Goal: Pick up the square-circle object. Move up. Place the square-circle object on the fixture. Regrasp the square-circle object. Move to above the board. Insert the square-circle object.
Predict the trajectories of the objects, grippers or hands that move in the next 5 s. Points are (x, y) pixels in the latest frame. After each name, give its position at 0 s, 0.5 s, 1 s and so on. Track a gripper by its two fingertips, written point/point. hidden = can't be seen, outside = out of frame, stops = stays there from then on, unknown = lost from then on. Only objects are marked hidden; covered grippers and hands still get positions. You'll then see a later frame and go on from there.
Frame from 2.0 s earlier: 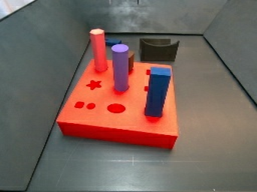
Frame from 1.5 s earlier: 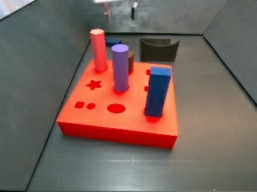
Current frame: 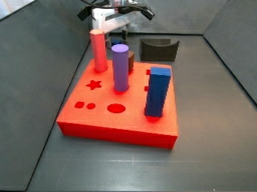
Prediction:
blue two-pronged square-circle peg: (111, 42) (111, 41) (112, 41) (112, 39) (113, 33) (112, 25) (112, 18) (112, 11) (116, 7) (119, 2) (133, 4)
gripper: (124, 40)/(111, 47) (119, 43)/(114, 47) (119, 43)/(114, 47) (121, 43)/(116, 47) (121, 35)/(116, 38) (122, 27)/(116, 30) (122, 19)/(116, 22) (122, 12)/(115, 14) (122, 2)/(115, 5) (129, 2)/(120, 4) (145, 10)/(133, 12)

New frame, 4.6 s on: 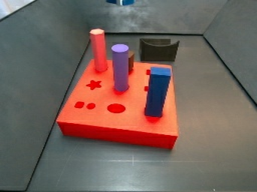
blue two-pronged square-circle peg: (120, 1) (136, 5) (151, 8) (159, 4) (160, 4) (159, 8) (157, 24) (157, 39) (158, 44) (158, 45) (158, 46)
gripper: (133, 4)/(123, 6) (147, 11)/(135, 13) (159, 13)/(146, 14) (166, 7)/(154, 8) (170, 5)/(157, 6) (170, 5)/(157, 6) (166, 24)/(154, 24) (166, 43)/(155, 42) (171, 43)/(150, 43) (176, 30)/(151, 29) (180, 11)/(153, 10)

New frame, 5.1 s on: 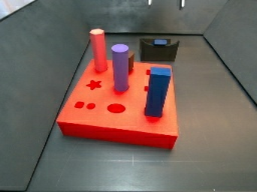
gripper: (182, 8)/(153, 7) (185, 2)/outside (184, 3)/outside (182, 1)/outside outside outside outside (174, 15)/(148, 14) (170, 32)/(146, 32) (170, 43)/(147, 43) (168, 35)/(158, 36)

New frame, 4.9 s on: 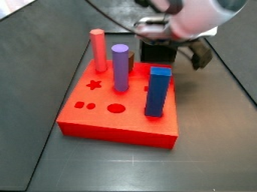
blue two-pronged square-circle peg: hidden hidden hidden hidden hidden hidden hidden hidden hidden (86, 16) (90, 44)
gripper: (167, 39)/(156, 39) (177, 18)/(166, 18) outside outside outside outside outside outside outside (104, 3)/(77, 0) (105, 47)/(81, 45)

